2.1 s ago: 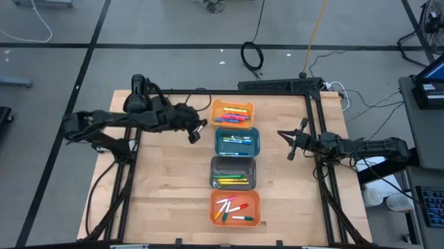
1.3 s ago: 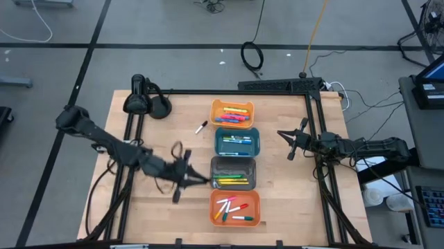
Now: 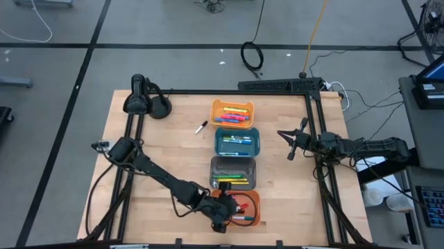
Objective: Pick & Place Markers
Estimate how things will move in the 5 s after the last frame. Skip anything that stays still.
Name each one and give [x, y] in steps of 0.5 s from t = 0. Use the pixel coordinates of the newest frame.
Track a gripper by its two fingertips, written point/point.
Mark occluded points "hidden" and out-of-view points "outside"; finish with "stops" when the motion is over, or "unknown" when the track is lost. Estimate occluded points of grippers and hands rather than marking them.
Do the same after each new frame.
white marker with dark brown cap: [201, 127] [201, 127] [201, 127] [201, 127] hidden [202, 128] [203, 131] [203, 131] [203, 135] [208, 164] [218, 199]
robot's left gripper: [240, 204]/[239, 211] [231, 188]/[231, 196] [204, 141]/[206, 147] [184, 117]/[188, 122] [197, 122]/[201, 126] [196, 125]/[200, 129] [197, 127]/[200, 132] [198, 131]/[199, 134] [194, 133]/[195, 134] [204, 166]/[204, 167] [222, 206]/[221, 208]

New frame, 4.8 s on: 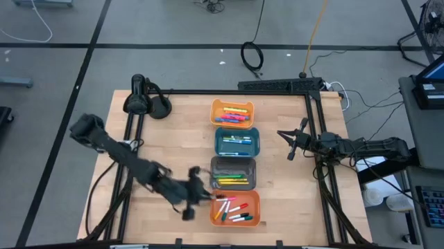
white marker with dark brown cap: [215, 196] [221, 203] [228, 209] [234, 215] stops
robot's left gripper: [213, 195]/[212, 196] [225, 211]/[225, 214] [208, 191]/[206, 198] [189, 183]/[186, 190] [183, 166]/[180, 172] [170, 146]/[168, 152] [168, 138]/[167, 144] [173, 141]/[173, 147] stops

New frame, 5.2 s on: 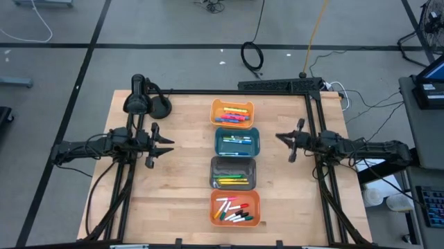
robot's right gripper: [277, 133]/[277, 133] [275, 141]/[276, 141] stops

